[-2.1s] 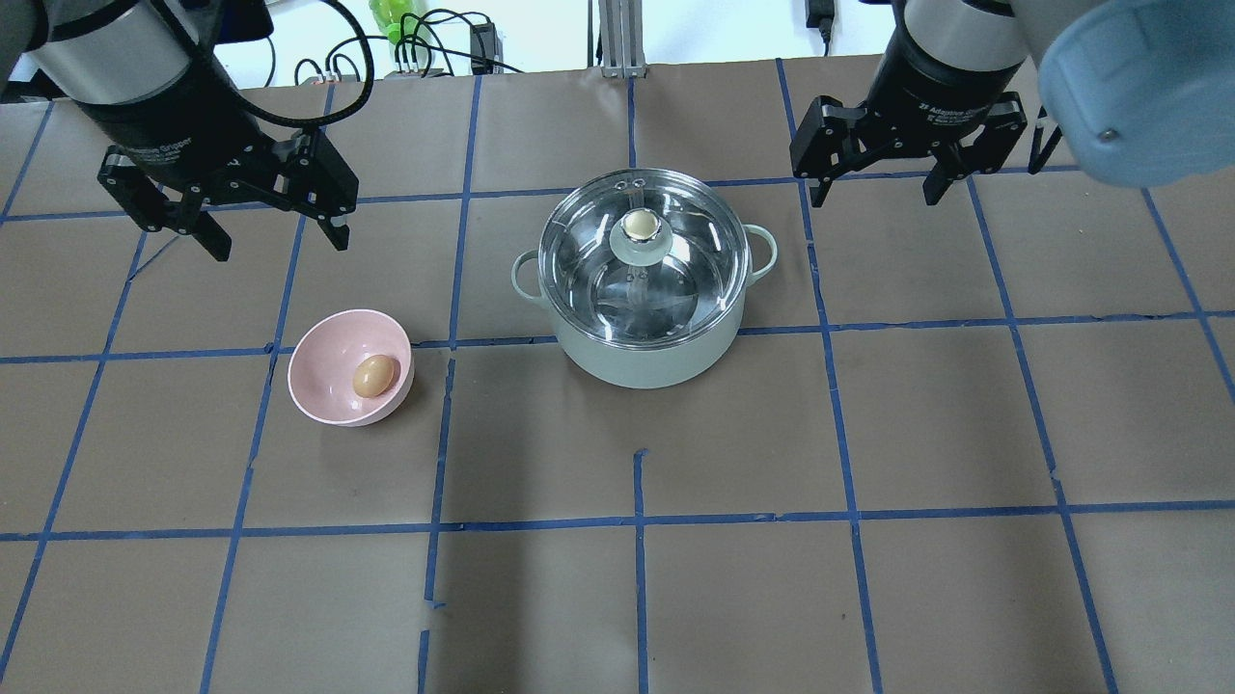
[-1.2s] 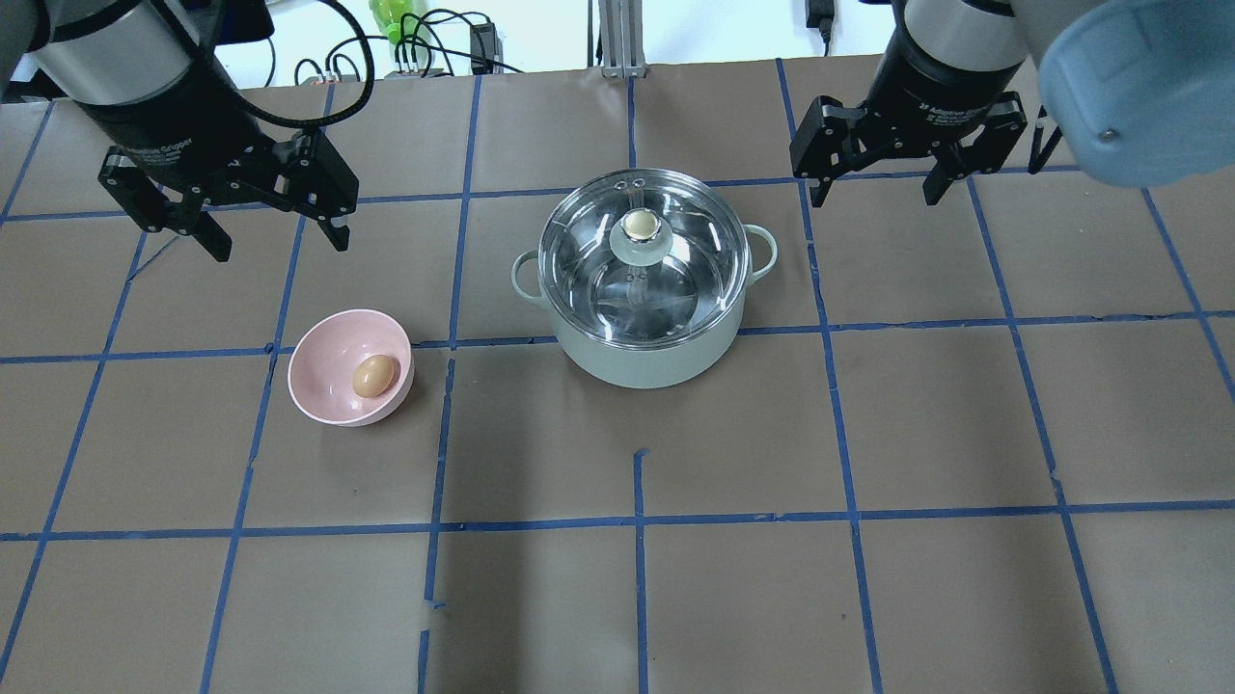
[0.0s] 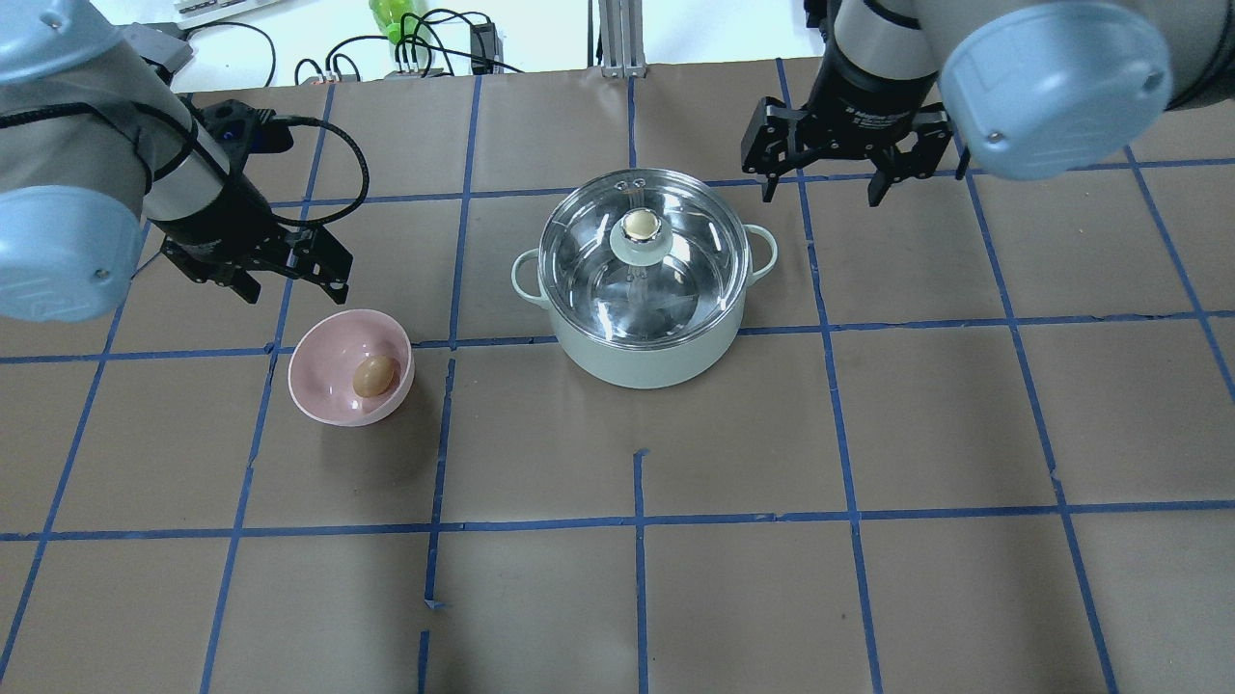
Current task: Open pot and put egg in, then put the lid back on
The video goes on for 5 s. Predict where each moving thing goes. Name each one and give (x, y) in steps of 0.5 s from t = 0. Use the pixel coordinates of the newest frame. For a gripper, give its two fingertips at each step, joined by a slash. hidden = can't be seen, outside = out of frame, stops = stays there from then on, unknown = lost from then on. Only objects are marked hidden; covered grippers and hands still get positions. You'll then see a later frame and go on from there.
glass pot lid: (643, 256) (643, 256) (643, 256) (643, 256) (643, 256) (643, 257) (644, 258) (645, 257) (649, 246) (746, 215) (869, 194)
robot's left gripper: (265, 302)/(345, 303) (261, 338)/(334, 340) (296, 360)/(366, 365) (328, 357)/(393, 365) (333, 357)/(398, 365) (335, 363)/(398, 376) (333, 370)/(394, 387) (331, 374)/(388, 396) (337, 378)/(392, 400) (348, 384)/(396, 403) (361, 391)/(389, 402)
robot's right gripper: (780, 201)/(881, 206) (669, 223)/(757, 226) (632, 237)/(713, 237) (625, 233)/(703, 233) (627, 236)/(695, 236) (637, 242)/(677, 241) (648, 247)/(659, 247) (654, 248)/(658, 247) (658, 232)/(662, 232) (746, 192)/(751, 192) (897, 165)/(902, 165)

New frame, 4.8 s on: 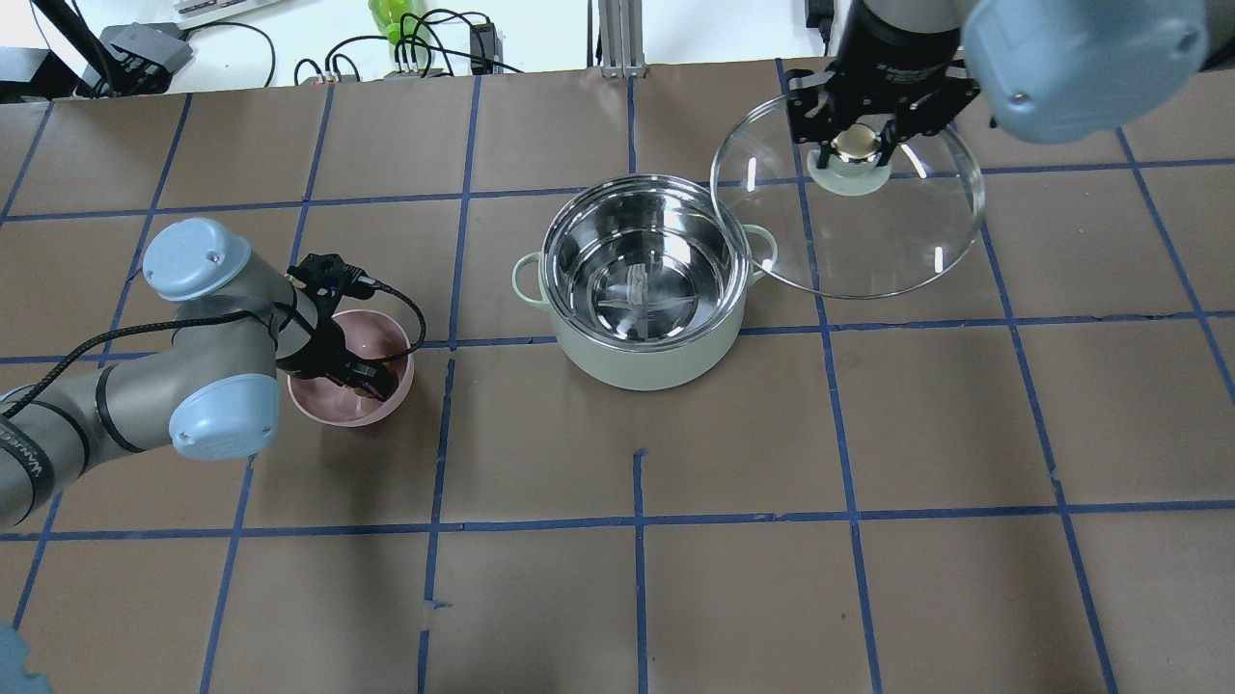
glass pot lid: (847, 193) (897, 197) stops
brown egg: (376, 376) (380, 372) (380, 359) (382, 366) (380, 360) (377, 354) stops
robot's right gripper: (859, 166)/(864, 166) (916, 166)/(921, 166) stops

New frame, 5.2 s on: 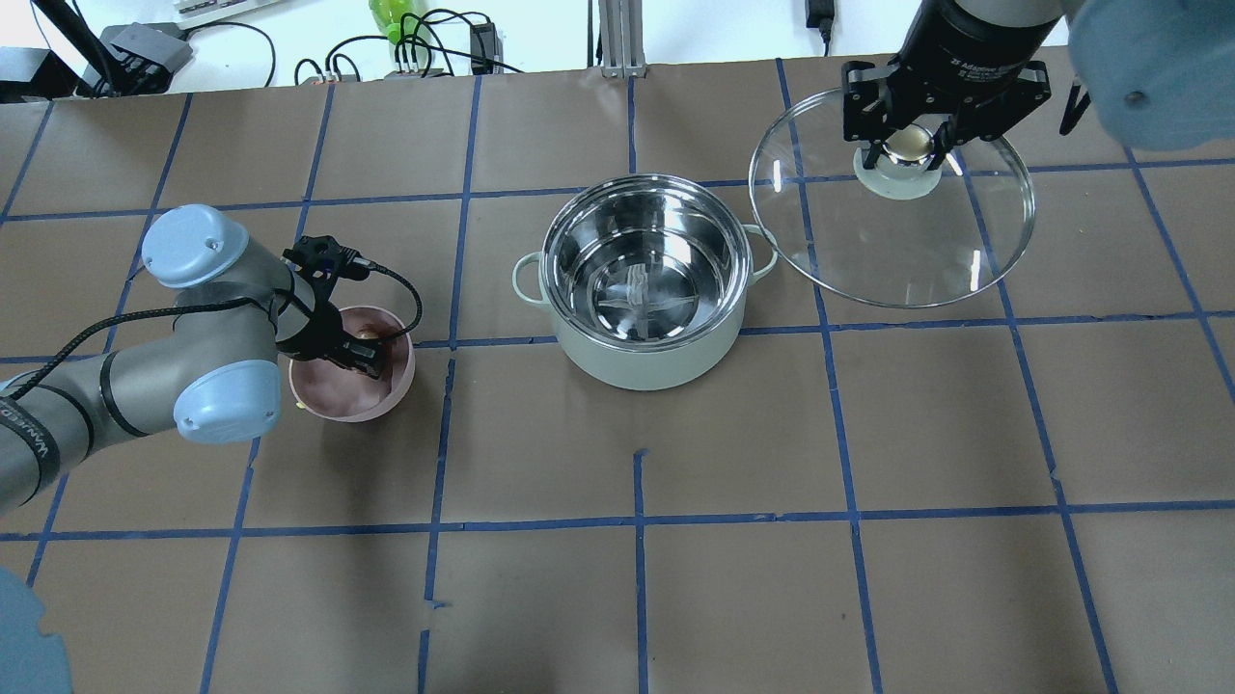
brown egg: (370, 357) (369, 355) (369, 355) (369, 356) (367, 357) (366, 356) (365, 355) (364, 354) (361, 351) (351, 341) (339, 327)
robot's left gripper: (357, 370)/(387, 380) (355, 364)/(386, 374) (352, 362)/(389, 375) (357, 362)/(395, 375) (357, 360)/(394, 373) (358, 358)/(395, 370) (365, 354)/(400, 365) (368, 355)/(398, 363) (364, 352)/(394, 360) (356, 344)/(386, 353) (343, 335)/(374, 343)

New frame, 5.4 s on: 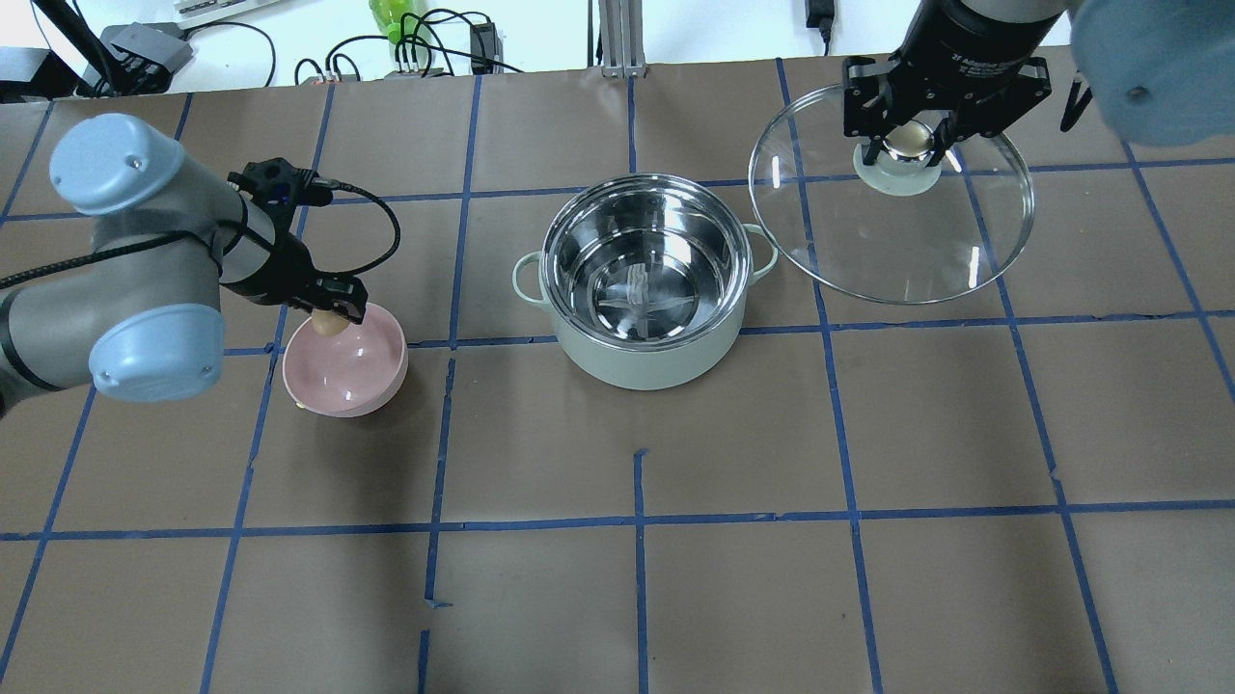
glass pot lid: (892, 193) (892, 193) (892, 193) (892, 193) (892, 193) (892, 196) (892, 200) (887, 193) (881, 185) (829, 192) (749, 202)
brown egg: (330, 316) (414, 271) (507, 246) (558, 232) (587, 238) (601, 249) (613, 260) (609, 255) stops
robot's left gripper: (335, 319)/(369, 325) (395, 265)/(434, 265) (504, 255)/(545, 255) (554, 234)/(592, 234) (593, 250)/(630, 250) (603, 259)/(639, 260) (598, 254)/(646, 255) (545, 224)/(612, 224) (409, 239)/(492, 238) (341, 258)/(441, 256) (247, 245)/(351, 241)
robot's right gripper: (911, 163)/(916, 163) (911, 163)/(916, 163) (912, 162)/(917, 163) (912, 163)/(917, 163) (912, 163)/(917, 163) (913, 165)/(918, 165) (912, 169)/(917, 169) (914, 169)/(920, 169) (902, 154)/(907, 155) (849, 161)/(854, 162) (752, 178)/(756, 178)

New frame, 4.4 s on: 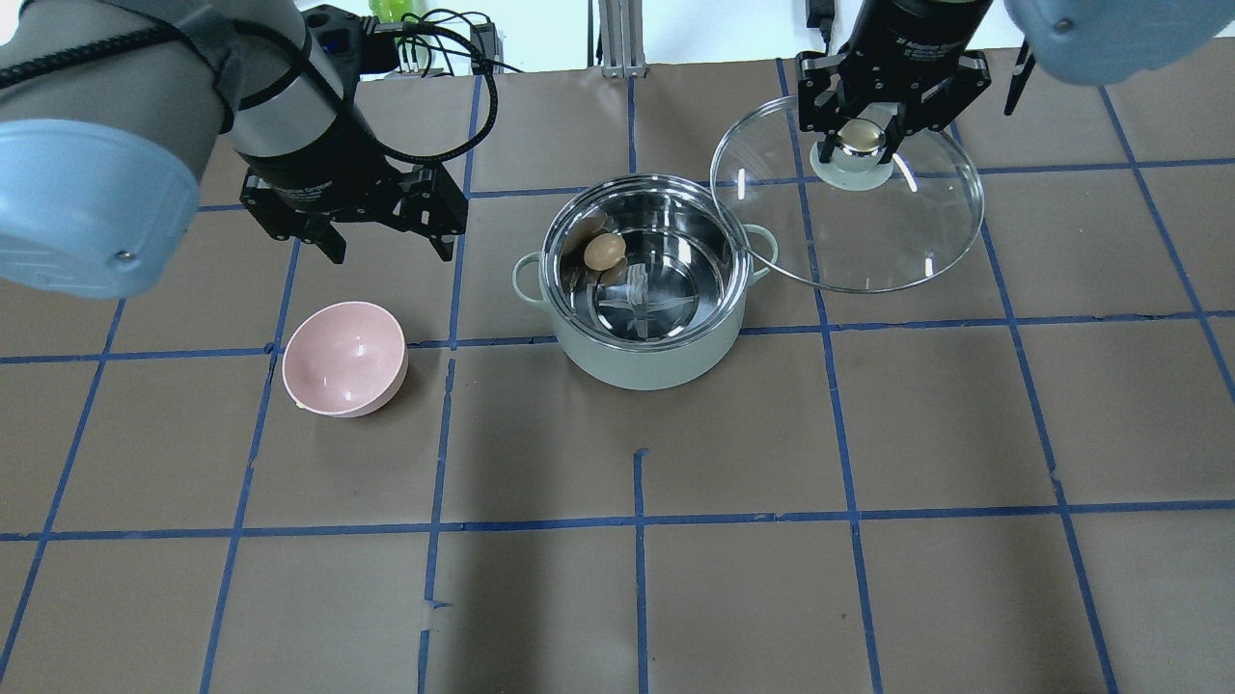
glass pot lid: (847, 191) (758, 198) (709, 217) (673, 237) (663, 243) (654, 247) (652, 249) (651, 250) stops
robot's left gripper: (350, 256)/(448, 255) (261, 243)/(364, 240) (208, 249)/(318, 249) (225, 219)/(331, 216) (227, 219)/(332, 214) (228, 221)/(333, 217) stops
robot's right gripper: (865, 160)/(870, 160) (760, 176)/(764, 176) (722, 197)/(726, 197) (683, 218)/(687, 218) (666, 237)/(670, 237) (661, 231)/(665, 231) (659, 229)/(663, 229) (661, 237)/(665, 237) stops

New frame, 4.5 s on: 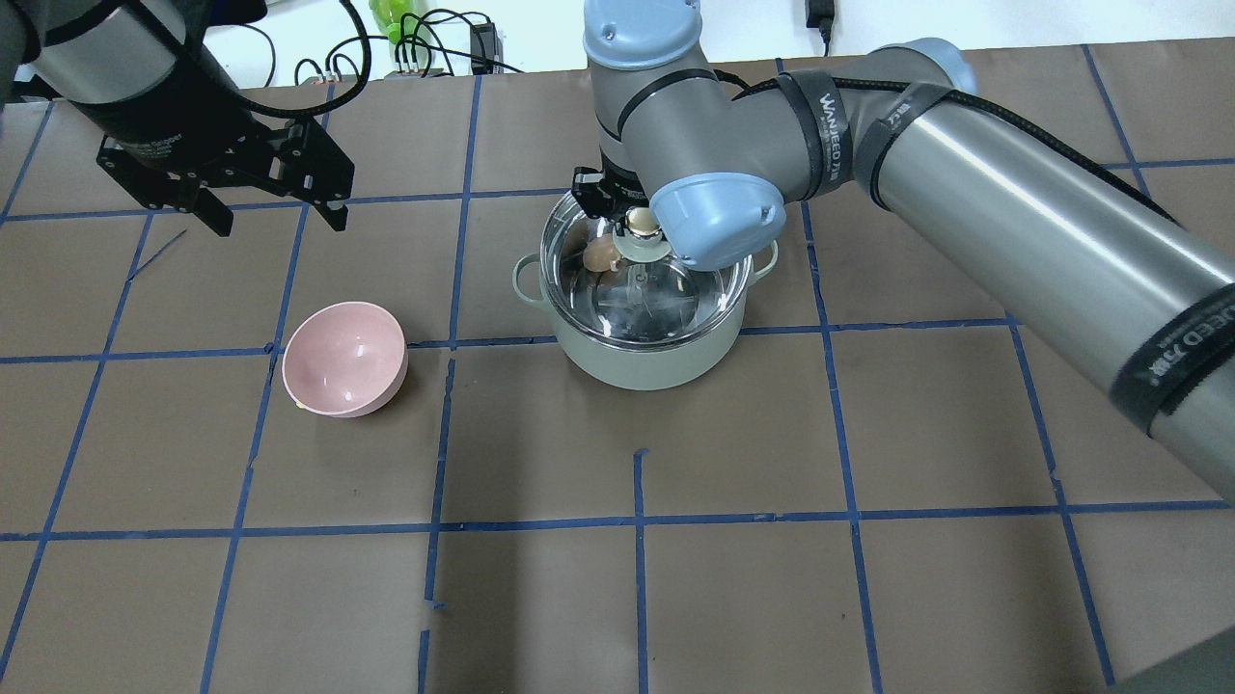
robot's right gripper: (655, 240)/(659, 241) (656, 244)/(659, 244) (656, 246)/(660, 247) (649, 248)/(653, 248) (652, 250)/(656, 250) (659, 250)/(663, 250) (638, 243)/(681, 245) (656, 187)/(747, 191) (833, 192)/(946, 195) (862, 194)/(980, 197) (863, 192)/(980, 194)

